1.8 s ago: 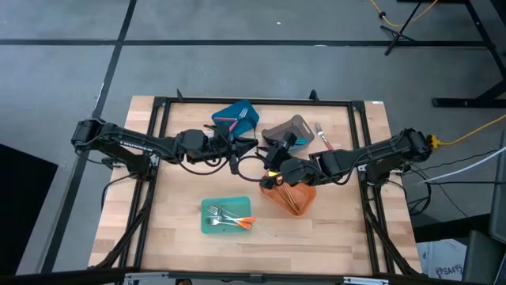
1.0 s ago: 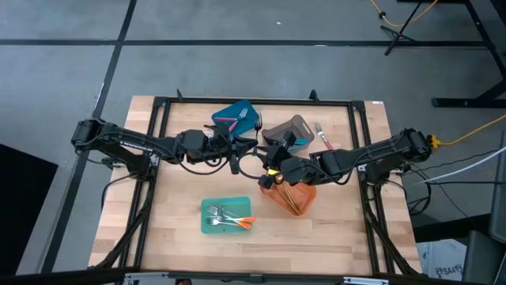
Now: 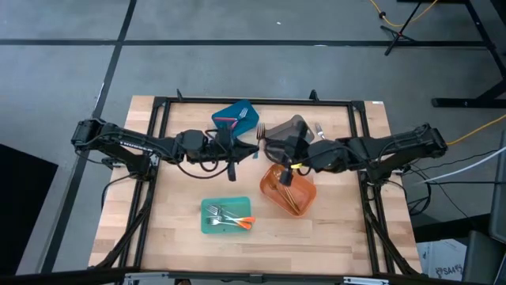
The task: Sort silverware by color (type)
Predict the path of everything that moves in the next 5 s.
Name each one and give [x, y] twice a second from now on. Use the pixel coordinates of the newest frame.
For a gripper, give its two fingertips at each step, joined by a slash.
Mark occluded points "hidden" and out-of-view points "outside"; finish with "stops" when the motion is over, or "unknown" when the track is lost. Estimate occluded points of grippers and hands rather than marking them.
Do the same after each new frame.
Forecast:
black fork with blue handle: [259, 141] [257, 152] [255, 163] [255, 163] [255, 162] [256, 162] [258, 160] [266, 153] [279, 145] [285, 143] [284, 143]
robot's left gripper: [259, 148]/[259, 148] [258, 162]/[258, 162] [257, 163]/[257, 163] [257, 163]/[257, 164] [258, 163]/[258, 164] [258, 163]/[258, 163] [258, 161]/[258, 163] [257, 152]/[257, 158] stops
robot's right gripper: [267, 150]/[268, 145] [262, 155]/[263, 150] [254, 167]/[254, 162] [252, 166]/[252, 161] [251, 163]/[251, 162] [251, 162]/[251, 162] [252, 161]/[252, 161] [260, 153]/[260, 153] [281, 128]/[281, 128] [291, 132]/[291, 132] [287, 139]/[287, 139]

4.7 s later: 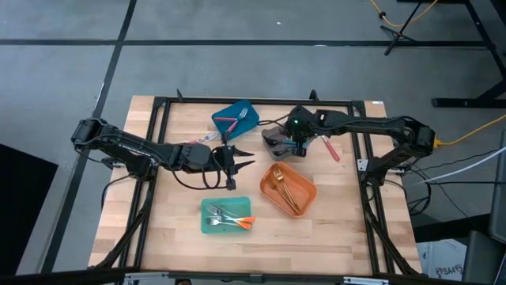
robot's right gripper: [289, 136]/[289, 136] [286, 141]/[286, 141] [282, 141]/[282, 141] [282, 142]/[282, 140] [283, 143]/[283, 140] [283, 142]/[284, 138] [284, 136]/[285, 132] [304, 125]/[305, 121] [329, 121]/[332, 119] [330, 133]/[333, 131] [325, 139]/[328, 137]

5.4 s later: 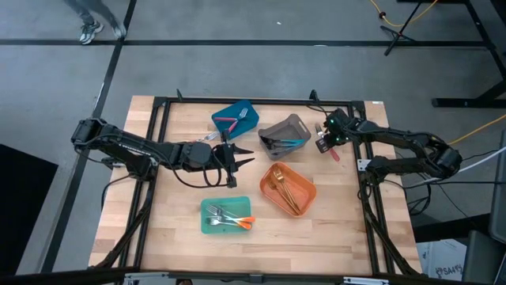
silver fork with pink handle: [327, 142] [327, 142] [327, 142] [327, 142] [327, 142] [322, 130] [307, 117] [285, 104] [260, 112] [252, 115] [250, 116]
robot's left gripper: [254, 152]/[255, 158] [254, 152]/[255, 158] [254, 152]/[255, 158] [254, 152]/[255, 158] [254, 152]/[255, 158] [254, 152]/[255, 158] [254, 152]/[255, 158] [254, 143]/[255, 148] [252, 133]/[254, 138] [249, 126]/[251, 130] [246, 122]/[249, 126]
robot's right gripper: [324, 141]/[327, 139] [324, 140]/[327, 139] [324, 143]/[327, 141] [325, 144]/[327, 142] [326, 143]/[326, 143] [322, 134]/[322, 134] [312, 107]/[312, 107] [283, 99]/[283, 99] [261, 106]/[261, 106] [249, 114]/[250, 114] [251, 112]/[251, 112]

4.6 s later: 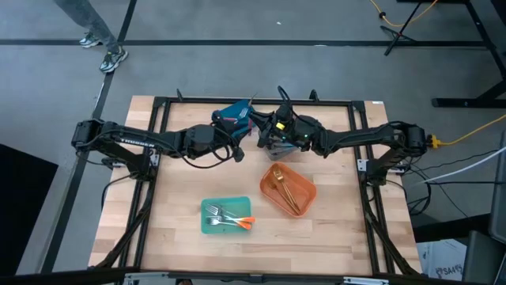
silver fork with pink handle: [250, 116] [250, 116] [250, 116] [249, 116] [248, 117] [248, 117] [247, 117] [247, 118] [242, 119] [229, 121] [223, 124]
robot's left gripper: [248, 125]/[251, 129] [246, 122]/[249, 126] [247, 122]/[249, 126] [248, 123]/[250, 127] [248, 123]/[250, 127] [247, 123]/[250, 127] [248, 124]/[249, 126] [248, 124]/[249, 126] [245, 122]/[246, 123] [231, 115]/[232, 116] [223, 117]/[224, 118]
robot's right gripper: [250, 114]/[250, 114] [251, 112]/[251, 112] [249, 114]/[249, 114] [249, 114]/[249, 114] [248, 116]/[248, 116] [247, 117]/[247, 117] [247, 117]/[247, 117] [246, 119]/[248, 116] [255, 122]/[259, 117] [270, 129]/[273, 124] [269, 130]/[273, 124]

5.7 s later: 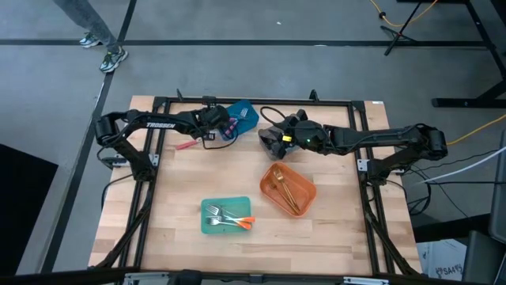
silver fork with pink handle: [225, 125] [226, 125] [226, 125] [227, 125] [229, 125] [232, 124] stops
robot's left gripper: [214, 112]/[214, 113] [218, 117]/[217, 119] [217, 117]/[217, 119] [218, 116]/[218, 120] [229, 116]/[229, 120] [233, 122]/[233, 126] [232, 121]/[233, 125] [231, 120]/[233, 124] [229, 116]/[232, 124] [228, 111]/[231, 119] [208, 116]/[211, 124]

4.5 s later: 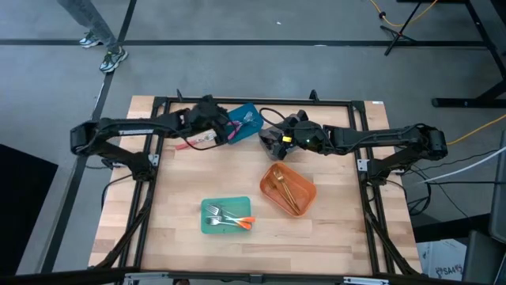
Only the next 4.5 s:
robot's left gripper: [228, 111]/[231, 119] [208, 116]/[211, 124] [198, 133]/[201, 140] [198, 138]/[200, 145] [196, 134]/[199, 142] [197, 136]/[200, 143] [198, 138]/[200, 145] [198, 139]/[200, 146] [197, 140]/[199, 146] [198, 143]/[199, 145]
robot's right gripper: [270, 131]/[274, 126] [274, 136]/[277, 130] [312, 133]/[313, 127] [314, 141]/[315, 135] [314, 149]/[314, 143] stops

